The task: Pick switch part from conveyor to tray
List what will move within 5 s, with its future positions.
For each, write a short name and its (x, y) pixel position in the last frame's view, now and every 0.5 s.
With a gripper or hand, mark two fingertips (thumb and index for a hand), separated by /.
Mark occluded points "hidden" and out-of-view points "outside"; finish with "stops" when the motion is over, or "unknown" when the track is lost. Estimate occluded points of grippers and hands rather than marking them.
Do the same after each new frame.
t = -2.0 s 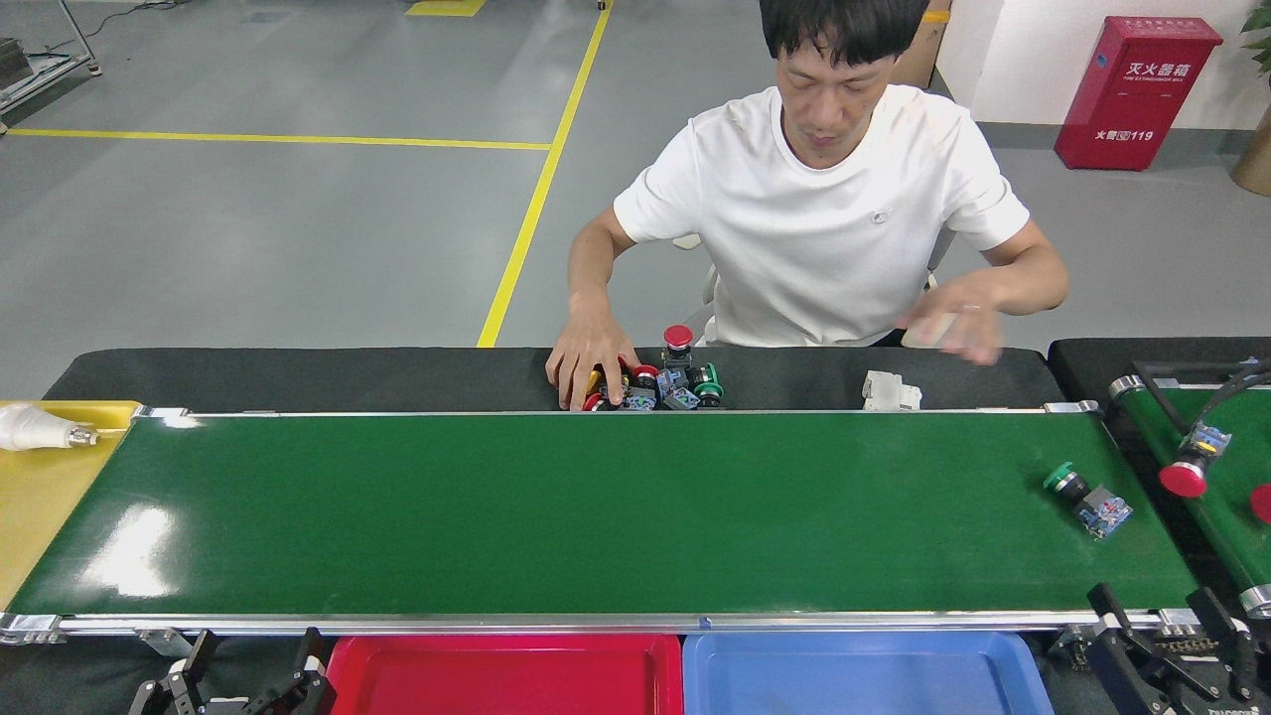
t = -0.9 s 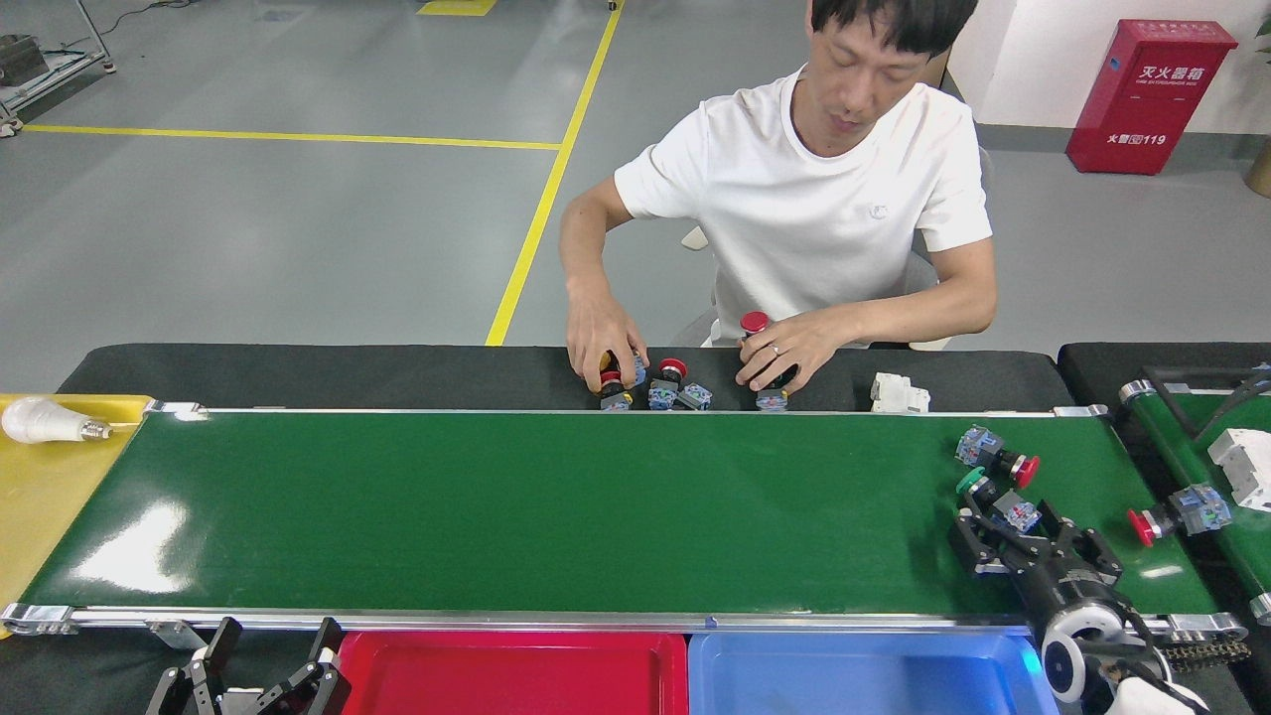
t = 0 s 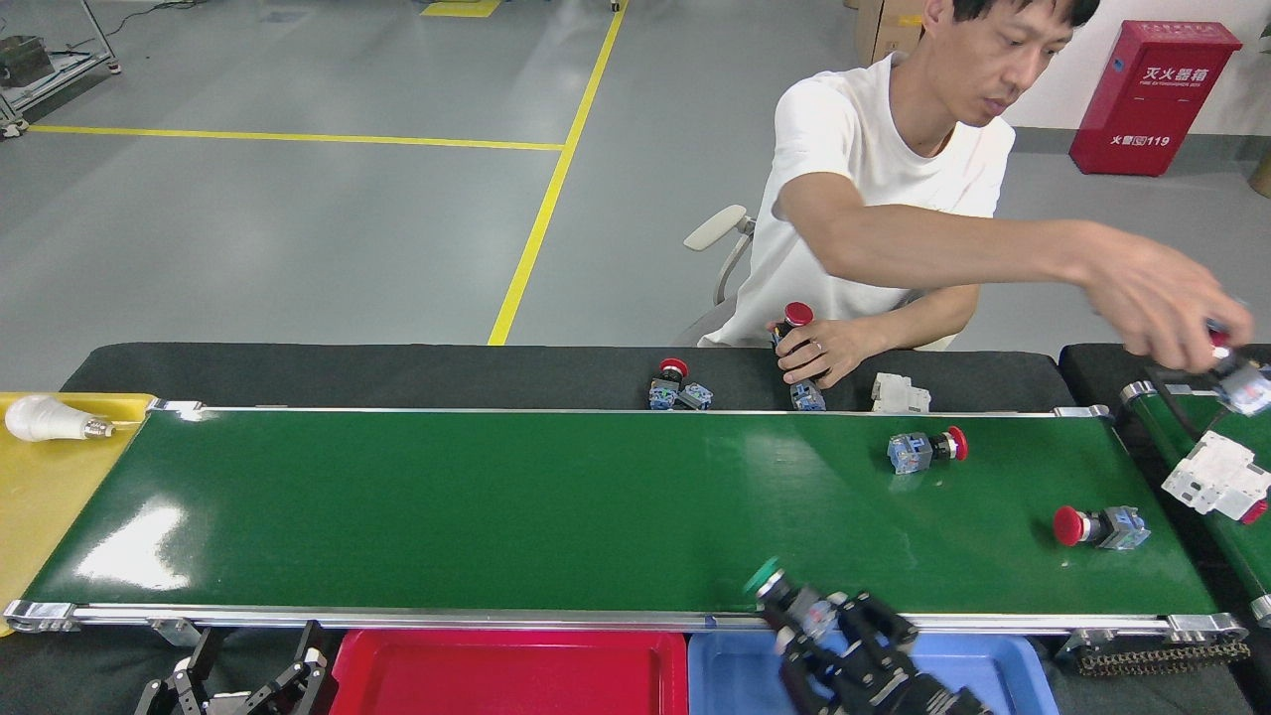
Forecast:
green push-button switch: (792, 602) (645, 653) (577, 678) (570, 681) (570, 681) (570, 681) (564, 678) stops
red push-button switch: (927, 451) (889, 451) (847, 451) (797, 449) (756, 449) (716, 449) (666, 447) (618, 447) (562, 444) (534, 449) (458, 516)
red push-button switch: (1100, 528) (1058, 532) (1013, 561) (956, 552) (907, 552) (840, 531) (818, 499) (772, 496) (713, 495) (669, 496) (635, 499)
white circuit breaker: (1217, 477) (1152, 524) (1087, 565) (1031, 560) (981, 560) (908, 543) (884, 511) (863, 522) (842, 653) (840, 703) (848, 709)
white circuit breaker with red levers: (900, 393) (905, 396) (907, 397) (900, 393) (900, 393) (900, 393) (889, 391) (884, 382) (881, 361) (1078, 282) hidden
red switch with yellow collar: (1239, 377) hidden hidden (1244, 490) (1152, 508) (1102, 506) (1044, 499) (994, 495) (934, 490) (890, 490) (858, 495)
yellow push-button switch: (1215, 338) hidden (1264, 431) (1243, 432) (1237, 448) (1220, 458) (1163, 450) (1072, 468) (1013, 461) (970, 462) (940, 469)
red push-button switch: (790, 326) (809, 328) (829, 325) (894, 304) (1243, 302) (1263, 477) (1234, 466) (1157, 469) (1046, 435) (990, 426) (964, 432)
green push-button switch: (800, 362) (818, 363) (833, 355) (866, 321) (1209, 310) hidden (1259, 443) (1227, 449) (1172, 441) (1057, 452) (1003, 470)
red push-button switch: (804, 389) (825, 392) (835, 390) (859, 367) (1255, 342) hidden hidden (1259, 528) (1181, 522) (1080, 516) (1032, 522)
green push-button switch: (695, 395) (701, 395) (702, 395) (693, 395) (693, 395) (697, 395) (717, 393) (820, 395) (1125, 437) (1183, 452) (1122, 454)
red push-button switch: (667, 383) (673, 383) (674, 384) (663, 387) (664, 387) (665, 387) (696, 384) (792, 381) hidden (1239, 431) (1228, 438)
hand on the left: (1215, 342)/(1249, 334) (1219, 386)/(1263, 384) (1059, 346)/(1101, 331) (709, 374)/(675, 394) (707, 383)/(691, 401) (709, 385)/(693, 401) (746, 380)/(733, 392) (831, 377)/(821, 404) (1138, 350)/(1166, 356) (1227, 358)/(1268, 358) (1047, 312)/(1071, 328)
hand on the right: (788, 332)/(776, 352) (798, 328)/(797, 352) (810, 317)/(816, 348) (878, 286)/(871, 318) (1209, 293)/(1249, 311) (1259, 384)/(1268, 400) (889, 378)/(924, 401) (860, 364)/(897, 388) (854, 339)/(893, 361) (1039, 264)/(1093, 270) outside
robot's left gripper: (222, 636)/(317, 629) (255, 634)/(346, 635) (250, 636)/(342, 636) (230, 652)/(324, 650) (236, 646)/(329, 645) (330, 563)/(415, 584) (465, 493)/(537, 525) (510, 444)/(579, 472) (509, 432)/(577, 456) (541, 438)/(544, 439) (490, 469)/(492, 470)
robot's right gripper: (786, 598)/(783, 600) (660, 663)/outside (906, 519)/(831, 539) (1057, 628)/(970, 624) (1055, 619)/(963, 614) (951, 546)/(865, 546) (918, 521)/(859, 521) (888, 527)/(853, 534) (877, 673)/(841, 713) (950, 643)/(889, 688) (1039, 567)/(959, 572)

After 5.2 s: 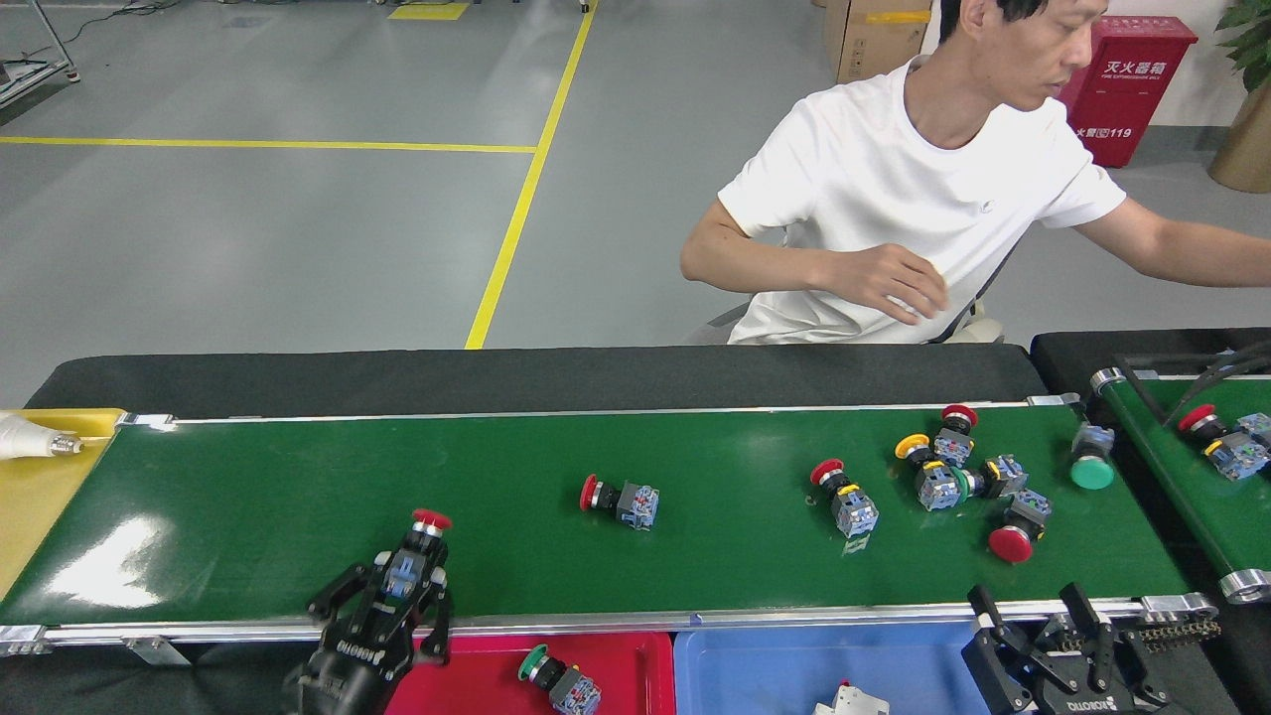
red push-button switch: (413, 556) (373, 682) (369, 701) hidden hidden hidden hidden hidden hidden (369, 695) (371, 695)
red push-button switch: (620, 500) (584, 500) (544, 500) (500, 498) (461, 493) (443, 485) (440, 491) (393, 598) (406, 652) (437, 679) (443, 675)
white circuit breaker with red levers: hidden hidden hidden (1248, 451) (1221, 456) (1198, 461) (1141, 477) (1095, 486) (1058, 489) (1022, 493) (981, 493)
red switch with yellow collar: (844, 498) (811, 503) (770, 500) (711, 550) (636, 682) (643, 668) (643, 690) hidden hidden hidden hidden
yellow push-button switch: (927, 473) (897, 477) (859, 479) (814, 477) (767, 473) (724, 473) (681, 475) (641, 475) (602, 475) (563, 475) (526, 473)
red push-button switch: (953, 435) (926, 441) (890, 442) (844, 440) (801, 437) (760, 437) (720, 439) (682, 439) (644, 440) (607, 441) (571, 439)
green push-button switch: (991, 479) (960, 484) (921, 487) (873, 484) (825, 479) (782, 479) (739, 481) (697, 482) (656, 483) (617, 482) (579, 481)
red push-button switch: (1019, 526) (985, 534) (945, 535) (896, 532) (847, 525) (802, 526) (757, 528) (715, 530) (672, 530) (630, 530) (589, 528)
green push-button switch: (1090, 455) (1067, 466) (1027, 468) (980, 465) (934, 461) (891, 461) (851, 462) (811, 463) (772, 464) (734, 465) (696, 463)
red push-button switch: (1221, 443) (1219, 462) (1167, 488) (1073, 506) (1026, 501) (982, 502) (940, 504) (899, 506) (859, 508) (819, 510) (778, 506)
green push-button switch: (1259, 431) (1249, 448) (1224, 464) (1166, 479) (1087, 496) (1042, 496) (1001, 498) (960, 502) (921, 503) (883, 502) (841, 467)
yellow push-button switch: hidden hidden hidden hidden hidden (939, 308) (884, 309) (880, 305) (881, 298) (880, 290) (890, 292)
hand on the left: (933, 280)/(947, 306) (880, 316)/(889, 330) (874, 334)/(880, 348) (878, 329)/(888, 344) (912, 318)/(933, 336) (944, 297)/(933, 316) (859, 298)/(857, 318) (851, 295)/(862, 310) (858, 285)/(872, 301) (864, 274)/(878, 292) (870, 274)/(884, 292)
hand on the right: outside outside outside outside outside (947, 294)/(927, 324) (894, 297)/(880, 328) (886, 292)/(872, 323) (894, 289)/(874, 319) (904, 288)/(878, 316) (906, 292)/(882, 316)
robot's left gripper: (428, 549)/(434, 551) (334, 665)/(421, 699) (290, 640)/(379, 652) (380, 550)/(462, 574) (399, 500)/(474, 518) (413, 473)/(486, 492) (459, 482)/(463, 483) (398, 551)/(402, 553) (380, 654)/(461, 701) (262, 641)/(352, 659) (300, 572)/(389, 597)
robot's right gripper: (1065, 589)/(983, 590) (923, 537)/(845, 545) (776, 491)/(762, 494) (728, 526)/(715, 533) (656, 661)/outside (665, 640)/(619, 713) (665, 640)/(619, 713) (696, 606)/(648, 674) (1008, 517)/(929, 516) (946, 543)/(867, 552) (821, 499)/(757, 508)

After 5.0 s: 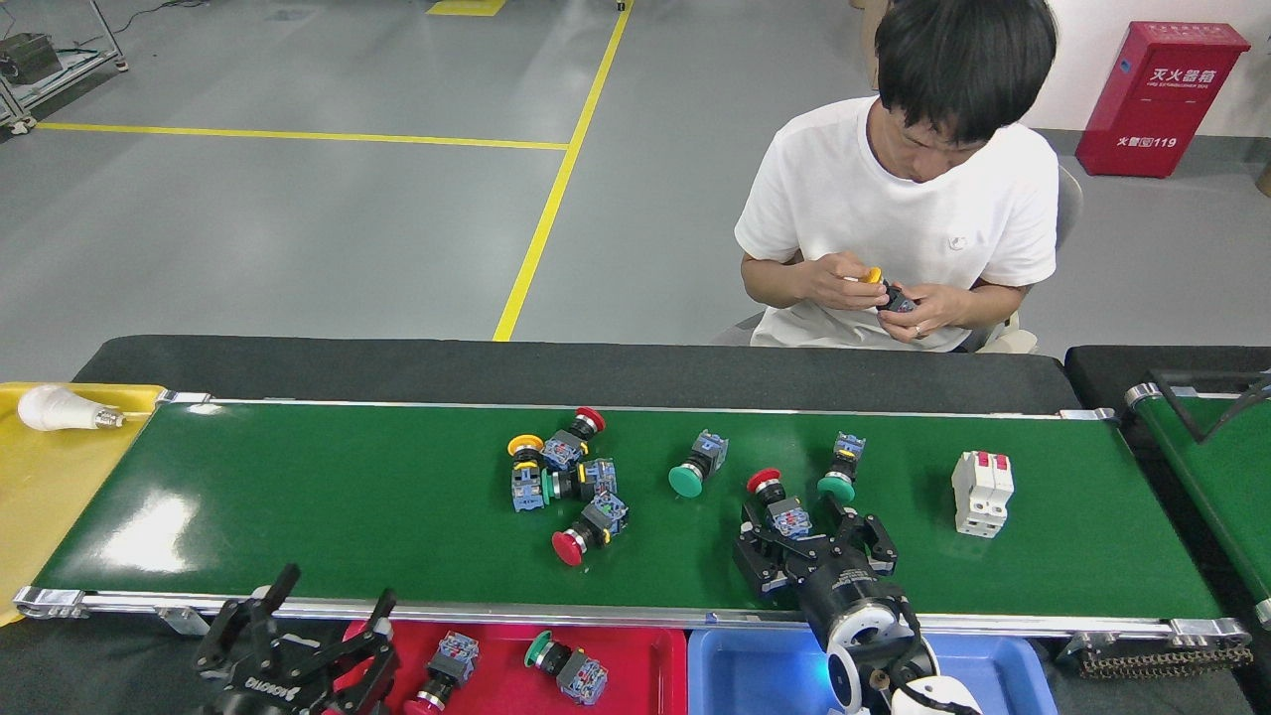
white circuit breaker with red levers: (981, 493) (938, 491) (887, 487) (845, 485) (807, 487) (775, 488) (749, 472) (738, 463) (731, 457) (766, 610) (898, 649)
yellow push-button switch: (526, 473) (483, 473) (439, 463) (404, 450) (367, 450) (340, 443) (316, 436) (270, 437) (216, 441) (144, 459) (103, 464)
red push-button switch: (572, 439) (531, 439) (487, 437) (451, 434) (418, 431) (393, 427) (370, 421) (324, 422) (272, 425) (201, 441) (164, 439)
green push-button switch: (580, 481) (536, 481) (494, 475) (464, 465) (428, 475) (421, 617) (442, 660) (463, 669) (482, 683) (465, 689) (466, 690)
red push-button switch: (590, 528) (545, 527) (497, 513) (463, 491) (433, 504) (433, 644) (450, 675) hidden hidden hidden hidden
green push-button switch: (697, 463) (655, 462) (609, 460) (571, 459) (534, 461) (506, 458) (478, 452) (431, 452) (377, 453) (312, 463) (298, 476)
red push-button switch: (778, 506) (753, 520) (675, 606) (596, 699) hidden hidden hidden hidden hidden hidden hidden
green push-button switch: (842, 467) (800, 460) (753, 457) (714, 455) (679, 457) (649, 457) (621, 454) (574, 453) (520, 453) (454, 459) (414, 460)
yellow push-button switch: (890, 292) (886, 292) (879, 289) (879, 282) (885, 278) (894, 296) (908, 351) (898, 372) (880, 379) (852, 373) (854, 374)
hand on the left: (870, 274)/(884, 292) (868, 273)/(880, 291) (864, 271)/(873, 289) (861, 266)/(867, 285) (868, 260)/(868, 279) (877, 278)/(881, 298) (892, 322)/(893, 348) (892, 339)/(877, 371) (886, 343)/(853, 381) (854, 332)/(824, 373) (849, 328)/(825, 369)
hand on the right: (906, 292)/(882, 316) (899, 289)/(877, 313) (894, 290)/(875, 309) (892, 287)/(881, 305) (889, 282)/(886, 304) (909, 299)/(905, 315) (1097, 332)/(1129, 329) outside outside outside outside
robot's left gripper: (297, 574)/(386, 598) (432, 546)/(508, 592) (441, 502)/(509, 538) (450, 488)/(453, 489) (417, 521)/(418, 521) (398, 670)/(402, 671) (365, 674)/outside (235, 620)/(323, 631) (300, 489)/(378, 496) (304, 448)/(356, 452) (313, 437)/(315, 437)
robot's right gripper: (823, 499)/(757, 509) (766, 495)/(754, 498) (681, 627)/(647, 664) (697, 593)/(638, 648) (995, 538)/(917, 537) (871, 515)/(793, 523) (789, 480)/(722, 487) (724, 452)/(704, 455) (721, 446)/(710, 451) (766, 599)/(757, 612) (937, 652)/(920, 664)

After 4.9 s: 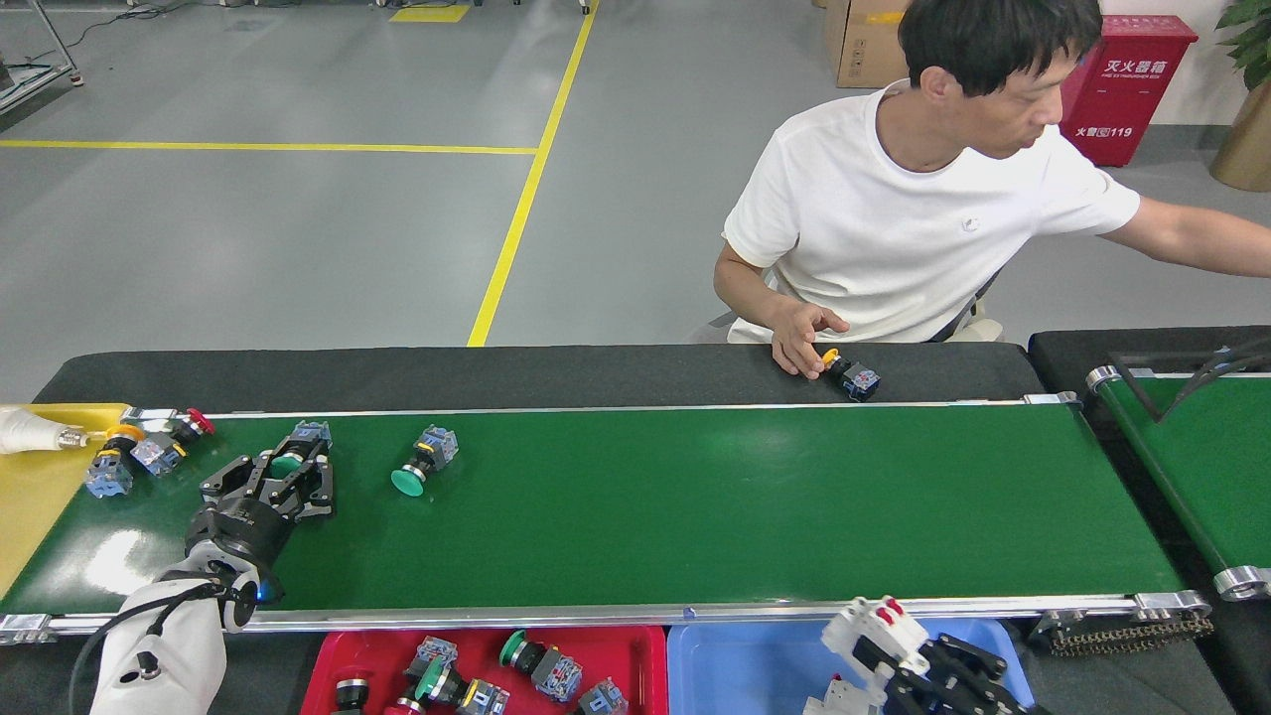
green push-button switch: (542, 665) (548, 667) (552, 667) (549, 667) (502, 683) (412, 706) hidden hidden (396, 711) (478, 693) (548, 671)
red push-button switch: (352, 701) (357, 699) (357, 701) (354, 701) hidden hidden hidden hidden hidden hidden (379, 691)
red push-button switch: (423, 677) (429, 677) (433, 677) (433, 679) (387, 699) hidden hidden hidden hidden (364, 707) (434, 682)
white circuit breaker: (842, 705) (853, 709) (856, 709) (853, 709) (810, 701) (741, 690) (703, 686) (703, 686) (728, 688) (788, 697) (851, 708)
white circuit breaker with red levers: (876, 638) (962, 683) (975, 689) (972, 688) (920, 667) (835, 631) (790, 615) (789, 615) (819, 624) (893, 655) (969, 690)
red switch with yellow collar: (596, 705) (603, 707) (608, 707) (605, 707) (562, 710) hidden hidden hidden hidden (546, 712) (604, 708)
yellow push-button switch: (113, 461) (76, 472) (29, 488) (23, 492) hidden hidden hidden hidden hidden hidden (75, 459)
red push-button switch: (173, 441) (141, 435) (108, 435) (87, 448) hidden hidden hidden hidden hidden hidden (77, 452)
green push-button switch: (465, 689) (470, 691) (474, 693) (481, 696) (435, 709) hidden hidden hidden hidden hidden (481, 700)
green push-button switch: (298, 451) (300, 549) (417, 660) (399, 671) (341, 695) hidden hidden hidden hidden (309, 705) (387, 677)
green push-button switch: (423, 461) (389, 459) (356, 457) (310, 458) (190, 500) (44, 595) hidden hidden hidden (209, 638) (390, 673)
yellow push-button switch: (852, 373) (861, 377) (868, 377) (865, 377) (796, 365) (690, 356) (628, 353) (627, 353) (664, 354) (754, 360) (860, 378)
red push-button switch: hidden hidden hidden hidden (850, 250) (686, 265) (567, 267) (522, 285) (525, 297) (580, 274) (655, 266)
hand on the left: (846, 328)/(822, 369) (857, 330)/(833, 369) (868, 335)/(842, 371) (900, 282)/(896, 303) (860, 247)/(868, 263) (677, 259)/(692, 275) (551, 259)/(566, 279) (499, 276)/(516, 299) (498, 292)/(514, 310) (563, 262)/(574, 284) (641, 250)/(648, 276)
hand on the right: outside outside outside outside (872, 246)/(880, 258) (727, 249)/(711, 273) (597, 259)/(578, 282) (548, 276)/(530, 301) (543, 284)/(526, 315) (603, 271)/(588, 294) (676, 263)/(673, 286)
robot's left gripper: (311, 445)/(313, 445) (307, 527)/(311, 528) (388, 633)/(465, 688) (292, 612)/(378, 641) (100, 581)/(196, 578) outside outside outside outside (218, 619)/(224, 621) (428, 649)/(445, 665)
robot's right gripper: (889, 632)/(878, 642) (1006, 633)/(953, 664) (1059, 551)/(998, 574) (1082, 526)/(997, 519) (1024, 551)/(940, 557) (909, 534)/(834, 561) (883, 514)/(813, 544) (885, 516)/(816, 544) (906, 512)/(837, 538) (990, 513)/(915, 527) (1097, 583)/(1017, 588)

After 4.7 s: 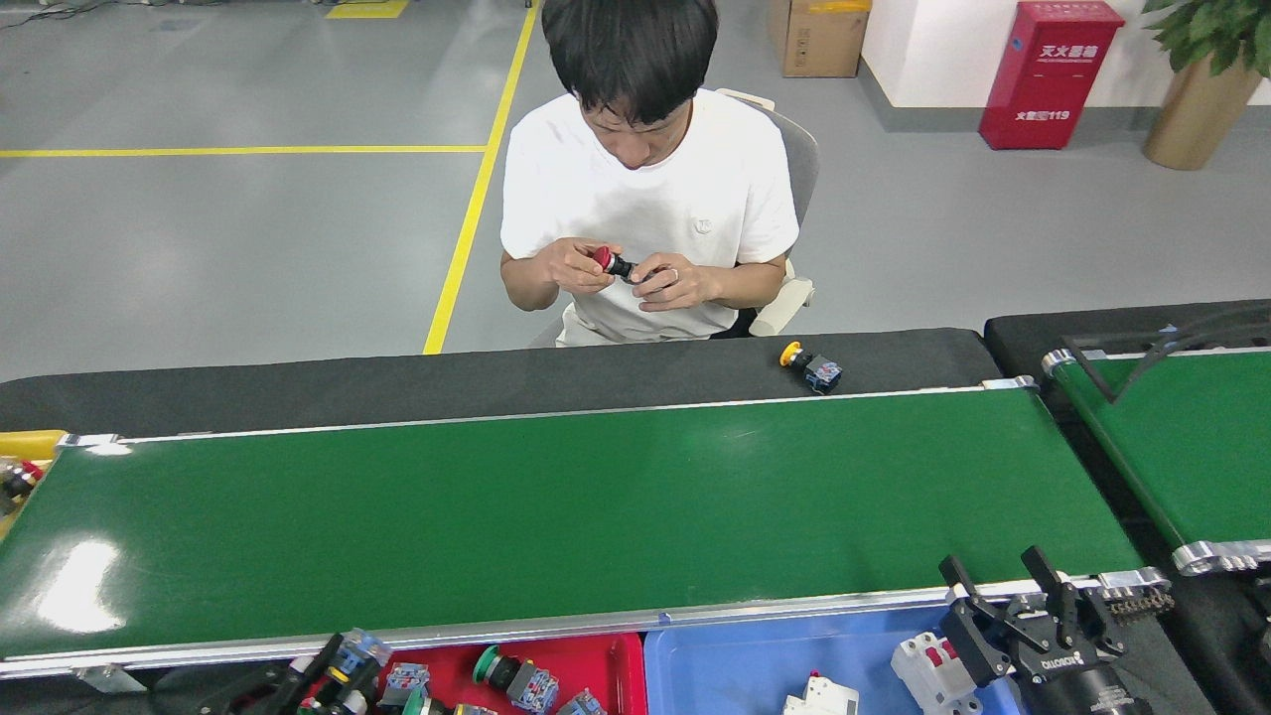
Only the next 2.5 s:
green push-button switch: (516, 679) (578, 663) (575, 664) (559, 669) stops
red push-button switch: hidden (379, 691) (377, 688) (363, 696) (352, 701) (353, 701)
red push-button switch: (399, 693) (467, 671) (464, 672) (450, 677) stops
white circuit breaker: (820, 703) (880, 713) (877, 713) (867, 711) stops
white circuit breaker with red levers: (935, 673) (1001, 705) (996, 703) (984, 697) stops
red switch with yellow collar: (576, 709) (629, 707) (627, 707) (615, 709) stops
yellow push-button switch: hidden (75, 459) (68, 462) (36, 482) (18, 494) (24, 491)
red push-button switch: (16, 485) (133, 421) (126, 424) (96, 442) (77, 451) (81, 447)
green push-button switch: (449, 709) (511, 691) (522, 690) (508, 697) stops
green push-button switch: (352, 693) (421, 661) (418, 662) (402, 672) stops
green push-button switch: (346, 671) (431, 676) (412, 688) (398, 699) stops
yellow push-button switch: (810, 367) (905, 387) (900, 387) (879, 383) (864, 377) (868, 379)
red push-button switch: (618, 266) (689, 267) (678, 286) (655, 287) (650, 297) (659, 332)
hand on the left: (606, 250)/(612, 276) (673, 251)/(681, 277) (671, 270)/(668, 296) (635, 269)/(643, 295) (632, 281)/(638, 307) (643, 316)/(645, 346)
hand on the right: (638, 266)/(633, 288) (711, 261)/(709, 284) (700, 278)/(696, 302) (679, 281)/(675, 307) (675, 289)/(668, 317) (685, 324)/(677, 348)
robot's left gripper: (361, 652)/(368, 657) (423, 632)/(485, 697) (292, 616)/(381, 646) (198, 638)/(290, 643) (202, 648)/(295, 643) (271, 628)/(363, 627)
robot's right gripper: (1031, 553)/(954, 562) (1100, 580)/(1016, 581) (1109, 593)/(1020, 592) (1104, 564)/(1014, 565) (1110, 566)/(1019, 569) (1136, 592)/(1043, 590)

